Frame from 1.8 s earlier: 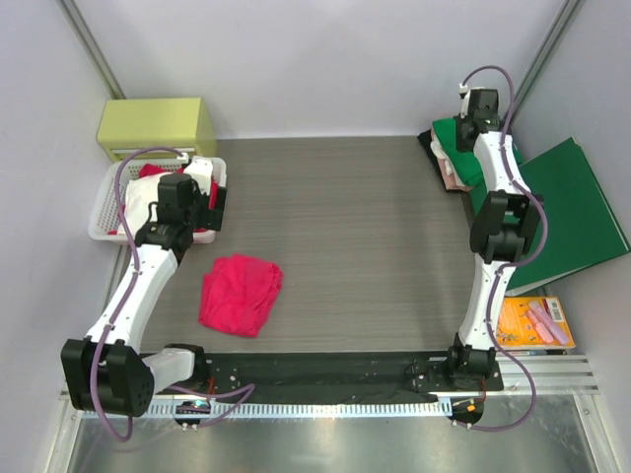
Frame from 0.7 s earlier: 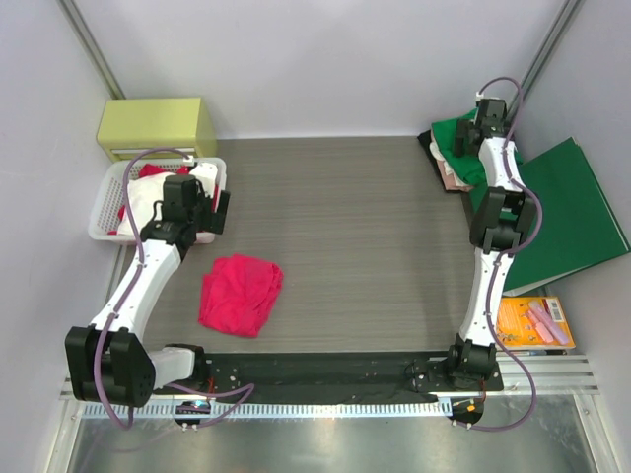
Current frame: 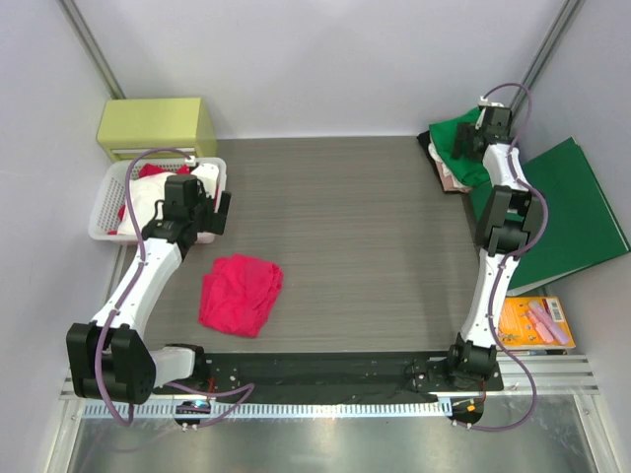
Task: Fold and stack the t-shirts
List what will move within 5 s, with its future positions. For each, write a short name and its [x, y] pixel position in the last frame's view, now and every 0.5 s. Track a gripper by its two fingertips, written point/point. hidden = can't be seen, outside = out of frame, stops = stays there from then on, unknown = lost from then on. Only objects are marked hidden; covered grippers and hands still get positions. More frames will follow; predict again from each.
stack of folded shirts with green top: [464, 153] [445, 164] [429, 169] [416, 166] [395, 171] [372, 199] [368, 236] [362, 253] [358, 249] stops
green ring binder: [548, 215] [542, 222] [530, 231] [510, 244] [498, 252] stops
pink highlighter: [539, 326] [542, 331] [542, 335] [541, 337] [539, 339] [539, 339] [539, 339] [539, 339] [539, 339] hidden hidden
lilac highlighter: [548, 322] [550, 326] [552, 330] [556, 334] [558, 336] [558, 336] [558, 336] [558, 336] [558, 336] hidden hidden
robot's left gripper: [186, 211]/[218, 218] [187, 211]/[220, 218] [187, 212]/[220, 218] [187, 212]/[220, 219] [187, 213]/[220, 219] [188, 213]/[221, 220] [189, 214]/[222, 221] [190, 214]/[222, 221] [191, 216]/[223, 223] [201, 228]/[232, 237] [185, 238]/[220, 250]
robot's right gripper: [454, 155]/[484, 157] [423, 180]/[452, 175] [418, 177]/[445, 172] [406, 169]/[433, 161] [373, 177]/[397, 164] [360, 220]/[379, 204] [365, 263]/[379, 244] [352, 278]/[365, 258] [336, 267]/[349, 246] [341, 254]/[351, 223] [334, 286]/[343, 258]

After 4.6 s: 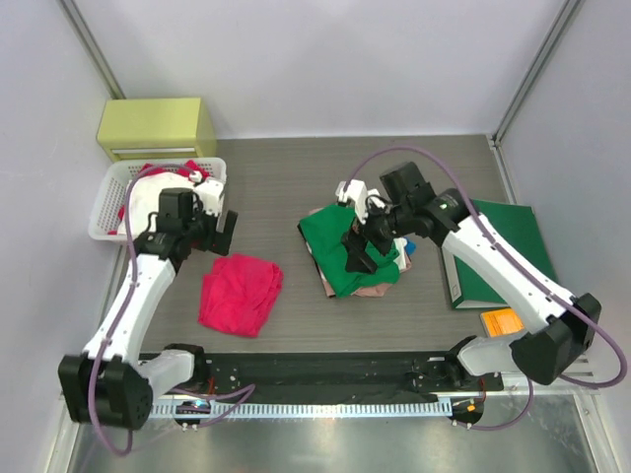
stack of folded shirts with green top: [355, 246] [355, 246] [355, 246] [355, 246] [355, 246] [355, 246] [355, 246] [353, 226] [362, 205] [379, 195] [385, 192]
robot's left gripper: [198, 229]/[230, 239] [187, 249]/[221, 261] [194, 263]/[225, 280] [194, 239]/[227, 255] [186, 239]/[222, 249] stops
robot's right gripper: [346, 268]/[357, 238] [324, 286]/[332, 257] [298, 287]/[304, 258] [307, 261]/[317, 228] [355, 218]/[379, 196] [351, 232]/[375, 210] [339, 264]/[360, 240] [325, 242]/[345, 221] [347, 217]/[371, 200] [366, 202]/[390, 188] [370, 189]/[396, 176]

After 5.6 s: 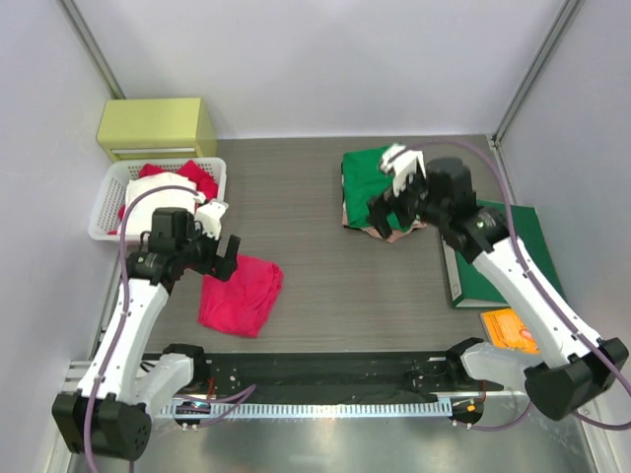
folded red t-shirt: [240, 294] [240, 294] [240, 294] [240, 294] [240, 294] [248, 289] [274, 278] [287, 265] stops
robot's left gripper: [208, 252]/[238, 265] [207, 259]/[237, 270] [173, 254]/[209, 261] [138, 240]/[178, 237] [101, 233]/[143, 218] [100, 233]/[142, 218] [105, 233]/[147, 219] [117, 235]/[158, 223] [132, 235]/[172, 227] [192, 252]/[223, 257] [239, 246]/[252, 253]
robot's right gripper: [369, 218]/[395, 192] [381, 256]/[404, 230] [343, 282]/[356, 252] [269, 288]/[273, 253] [244, 313]/[245, 280] [232, 313]/[234, 281] [270, 312]/[274, 282] [282, 285]/[289, 257] [273, 247]/[284, 212] [354, 262]/[371, 230] [355, 284]/[369, 253]

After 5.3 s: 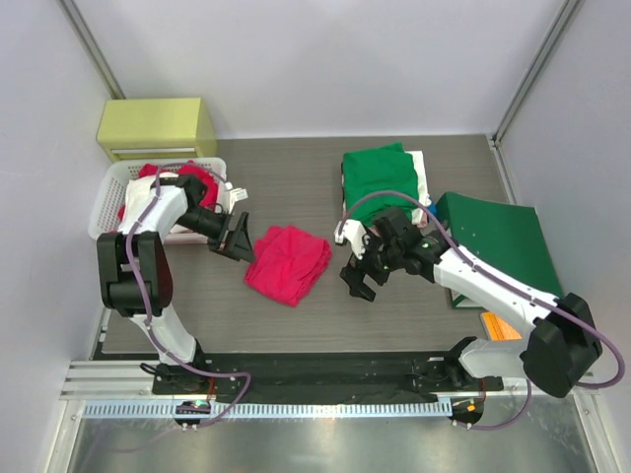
robot's left gripper: [242, 260]/[257, 261] [248, 258]/[267, 255] [255, 253]/[273, 249] [255, 253]/[274, 250] [254, 252]/[274, 249] [254, 251]/[274, 249] [241, 260]/[261, 259] [250, 267]/[266, 262] [250, 274]/[267, 266] [258, 276]/[273, 271] [264, 275]/[264, 275]
robot's right gripper: [351, 293]/[362, 263] [345, 297]/[355, 268] [336, 295]/[347, 268] [334, 253]/[356, 232] [320, 282]/[333, 265] [319, 280]/[331, 268] [316, 266]/[330, 254] [319, 256]/[334, 244] [314, 249]/[328, 239] [316, 252]/[327, 243] [324, 255]/[324, 255]

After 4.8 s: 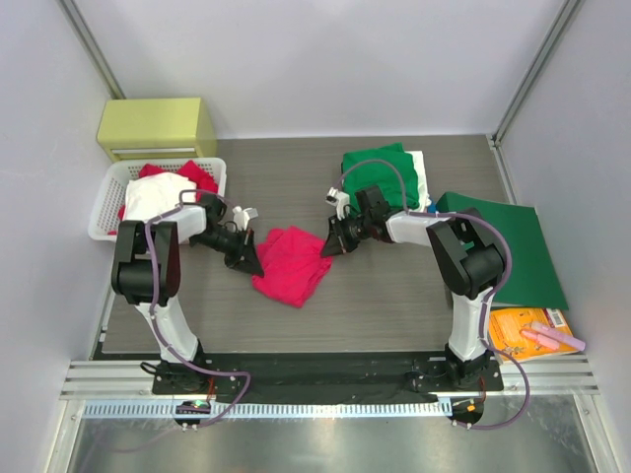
folded red t-shirt: [292, 265] [292, 267] [292, 267] [291, 267] [291, 268] [292, 259] [295, 242] [313, 218] [334, 201] [340, 212] [329, 251]
robot's left gripper: [264, 275]/[264, 275] [265, 277]/[265, 277] [265, 277]/[265, 277] [265, 277]/[265, 277] [265, 277]/[265, 277] [266, 253]/[266, 253] [276, 238]/[276, 238] [281, 205]/[281, 205] [300, 196]/[300, 196] [311, 195]/[311, 195] [299, 224]/[299, 224]
robot's right gripper: [323, 255]/[324, 255] [318, 260]/[329, 253] [323, 266]/[335, 257] [317, 269]/[326, 262] [321, 273]/[321, 273] [319, 262]/[319, 261] [318, 246]/[319, 245] [343, 220]/[343, 220] [371, 204]/[371, 203] [381, 204]/[381, 204] [364, 233]/[365, 232]

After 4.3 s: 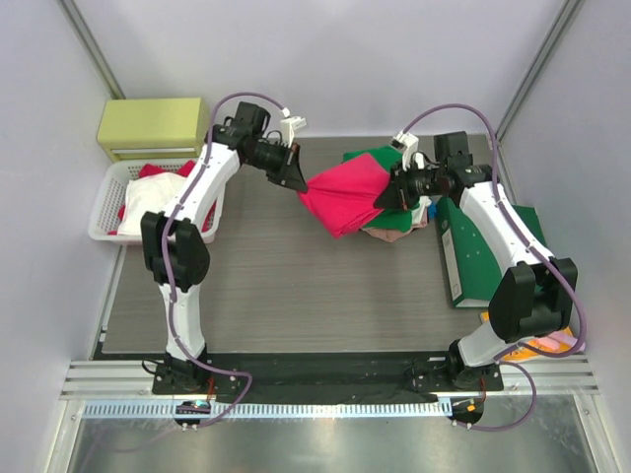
folded red t-shirt: [345, 194] [334, 234] [322, 274] [316, 300] [315, 306] [314, 306] [314, 306] [314, 306] [310, 304] [302, 293] [294, 273]
robot's left gripper: [307, 189]/[307, 189] [306, 211]/[306, 211] [296, 243]/[296, 243] [294, 282]/[294, 282] [285, 285]/[292, 291] [257, 257]/[269, 265] [230, 229]/[230, 229] [224, 233]/[224, 233] [221, 234]/[221, 234] [221, 240]/[221, 240] [221, 242]/[221, 242]
robot's right gripper: [378, 203]/[378, 202] [377, 211]/[377, 211] [348, 269]/[348, 268] [343, 309]/[343, 308] [344, 317]/[351, 299] [381, 252]/[391, 243] [354, 273]/[354, 273] [327, 292]/[327, 292] [319, 297]/[319, 297] [289, 265]/[289, 265] [289, 238]/[289, 238]

